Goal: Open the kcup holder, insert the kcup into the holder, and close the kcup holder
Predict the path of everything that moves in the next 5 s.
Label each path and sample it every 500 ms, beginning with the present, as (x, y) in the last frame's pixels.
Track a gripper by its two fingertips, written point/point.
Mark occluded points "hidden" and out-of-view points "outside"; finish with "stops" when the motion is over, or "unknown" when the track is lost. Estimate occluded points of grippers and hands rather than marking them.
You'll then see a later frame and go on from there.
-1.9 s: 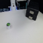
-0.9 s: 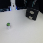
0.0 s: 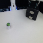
black k-cup holder drawer with silver handle: (32, 11) (32, 11) (32, 11) (32, 11) (32, 11) (32, 11) (32, 11) (32, 12) (32, 13) (32, 13) (32, 14)
white robot gripper with teal finger pads: (29, 6)/(36, 8) (30, 9)/(36, 11) (30, 12)/(35, 14) (30, 13)/(34, 14) (30, 13)/(34, 14) (30, 13)/(34, 14) (30, 13)/(34, 14) (29, 14)/(34, 15) (29, 15)/(33, 17) (28, 17)/(33, 19) (28, 18)/(33, 19)

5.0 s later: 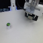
black k-cup holder drawer with silver handle: (32, 14) (32, 14) (31, 15) (31, 16) stops
white robot gripper with teal finger pads: (28, 18)/(33, 19) (28, 18)/(33, 20) (27, 20)/(32, 22) (27, 20)/(32, 23) (25, 20)/(32, 24) (23, 18)/(28, 24) (20, 18)/(23, 25) (17, 17)/(18, 25) (14, 18)/(14, 25) (10, 19)/(10, 26) (8, 20)/(7, 27)

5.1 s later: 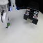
white k-cup with green lid: (9, 26) (9, 25) (9, 26) (9, 26) (9, 26) (9, 26) (9, 25) (9, 23) (13, 17) (18, 10) (22, 8)
white robot gripper with teal finger pads: (8, 20)/(7, 28) (8, 21)/(7, 28) (8, 21)/(7, 28) (9, 22)/(8, 29) (9, 22)/(8, 29) (9, 23)/(9, 29) (9, 24)/(9, 28) (9, 21)/(9, 26) (13, 14)/(13, 18) (17, 8)/(19, 11) (22, 6)/(24, 9)

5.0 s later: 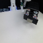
white k-cup with green lid: (22, 8) (26, 7) (28, 8) (29, 8) (31, 8) (31, 10) (32, 12) stops
white robot gripper with teal finger pads: (22, 6)/(24, 9) (25, 6)/(28, 8) (27, 6)/(30, 8) (28, 6)/(31, 8) (29, 6)/(33, 8) (29, 6)/(34, 8) (29, 5)/(35, 8) (29, 6)/(35, 8) (29, 7)/(34, 9) (28, 7)/(34, 9) (28, 8)/(34, 10)

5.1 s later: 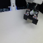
white k-cup with green lid: (32, 12) (32, 13) (31, 14) stops
white robot gripper with teal finger pads: (28, 8)/(33, 10) (27, 8)/(32, 10) (26, 7)/(32, 10) (27, 7)/(32, 9) (29, 8)/(31, 8) (30, 8)/(31, 8) (31, 8)/(33, 8) (30, 7)/(35, 9) (29, 8)/(35, 10) (28, 9)/(35, 11) (26, 11)/(34, 14)

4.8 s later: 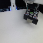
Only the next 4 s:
black k-cup holder drawer with silver handle: (31, 16) (31, 16) (31, 16) (31, 16) (31, 15) (32, 15) (32, 13) (32, 12) (32, 11)
white robot gripper with teal finger pads: (27, 10)/(34, 12) (26, 12)/(33, 15) (25, 16)/(32, 18) (26, 20)/(33, 22) (26, 21)/(33, 23) (28, 21)/(34, 21) (30, 19)/(36, 19) (32, 17)/(37, 16) (33, 14)/(37, 14)

